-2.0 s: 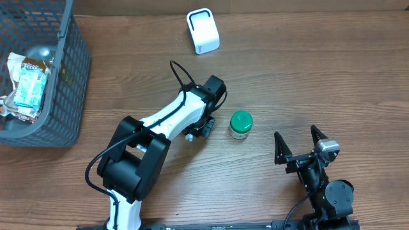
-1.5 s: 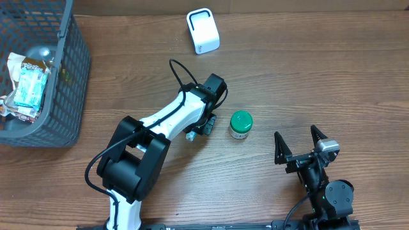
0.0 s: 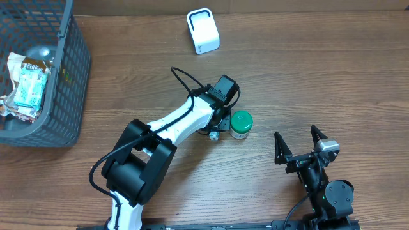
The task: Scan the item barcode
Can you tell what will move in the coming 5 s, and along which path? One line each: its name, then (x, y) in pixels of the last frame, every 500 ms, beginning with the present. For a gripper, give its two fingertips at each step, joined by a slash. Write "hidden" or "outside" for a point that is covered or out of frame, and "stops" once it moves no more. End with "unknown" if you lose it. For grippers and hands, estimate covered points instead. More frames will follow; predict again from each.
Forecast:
robot's left gripper: (212, 125)/(220, 125) (210, 120)/(218, 120) (206, 119)/(221, 120) (210, 104)/(229, 105) (171, 68)/(202, 66) (146, 69)/(177, 63) (146, 69)/(177, 63) (146, 69)/(177, 63) (148, 63)/(178, 57) (155, 58)/(178, 55) outside

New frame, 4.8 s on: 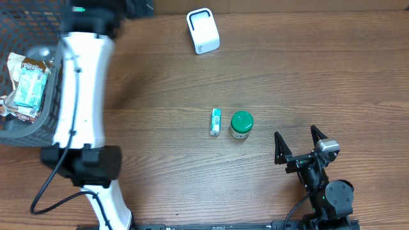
yellow bottle with silver cap: (54, 65) (54, 65) (54, 65) (54, 65) (54, 65) (54, 65) (45, 53) (22, 24) (22, 5) (116, 23) (192, 46)
robot's left gripper: (112, 5)/outside outside (13, 44)/(45, 30) (31, 60)/(59, 47) (38, 64)/(62, 53) (47, 67)/(64, 59) (40, 55)/(53, 49) outside outside (100, 6)/(115, 6) (192, 33)/(203, 36)

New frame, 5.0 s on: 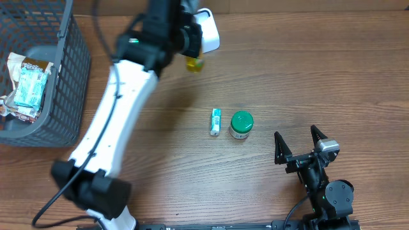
yellow bottle with silver cap: (192, 46) (240, 64) (252, 69) stops
robot's left gripper: (192, 33)/(203, 36) (244, 52)/(255, 57) (245, 57)/(260, 62) (238, 56)/(266, 65) (219, 26)/(254, 34) (94, 30)/(137, 24) outside/(46, 32) outside/(27, 44) outside/(21, 49) outside/(17, 58) outside/(17, 74)

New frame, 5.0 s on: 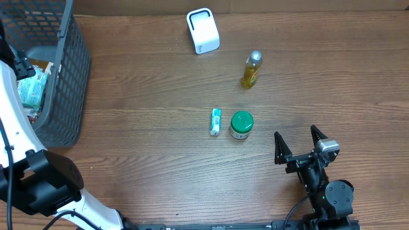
teal packet: (31, 88) (31, 88) (31, 88) (31, 88) (31, 88) (31, 88) (32, 88) (33, 89) (35, 89) (35, 89) (10, 66)
brown and cream snack bag: (27, 88) (27, 88) (27, 88) (27, 88) (27, 88) (27, 88) (29, 88) (31, 89) (32, 89) (33, 89) (13, 67)
robot's left gripper: outside/(17, 74) outside/(12, 78) outside/(11, 80) outside/(11, 83) outside/(10, 98) outside/(20, 84) (3, 93)/(39, 87) (11, 90)/(45, 88) (17, 96)/(50, 95) (31, 98)/(41, 98) (10, 81)/(20, 78)

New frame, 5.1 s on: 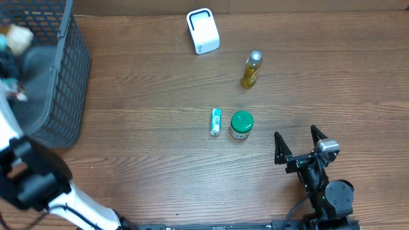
teal packet: (4, 61) hidden hidden (149, 62) (172, 73) (192, 82) (200, 85) (201, 91) (200, 96) (199, 103) (199, 104)
brown and cream snack bag: (8, 62) (1, 42) (65, 53) (129, 64) (174, 79) (191, 87) (198, 89) (198, 94) (197, 99) (195, 105) (195, 107)
robot's left gripper: outside/(3, 64) outside (50, 34)/(62, 32) (130, 67)/(140, 65) (175, 86)/(183, 85) (184, 92)/(193, 91) (190, 90)/(199, 88) (189, 97)/(198, 96) (189, 103)/(197, 101) (188, 111)/(195, 109) (187, 112)/(195, 110)

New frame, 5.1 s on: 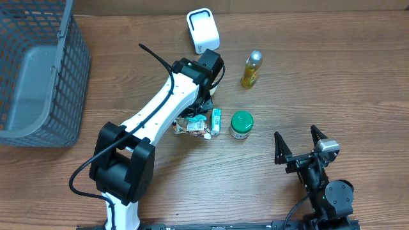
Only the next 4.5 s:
teal packet: (199, 104) (198, 104) (195, 108) (194, 111) (193, 111) (193, 112) (193, 113) (192, 115) (192, 116) (186, 102)
brown and cream snack bag: (195, 107) (194, 107) (192, 112) (191, 117) (190, 118) stops
robot's left gripper: (187, 112)/(195, 110) (187, 110)/(195, 109) (185, 115)/(193, 114) (174, 116)/(203, 113) (177, 104)/(200, 101) (179, 109)/(197, 106) (178, 111)/(196, 109) (184, 117)/(191, 116) (187, 117)/(188, 117) (171, 101)/(171, 101)

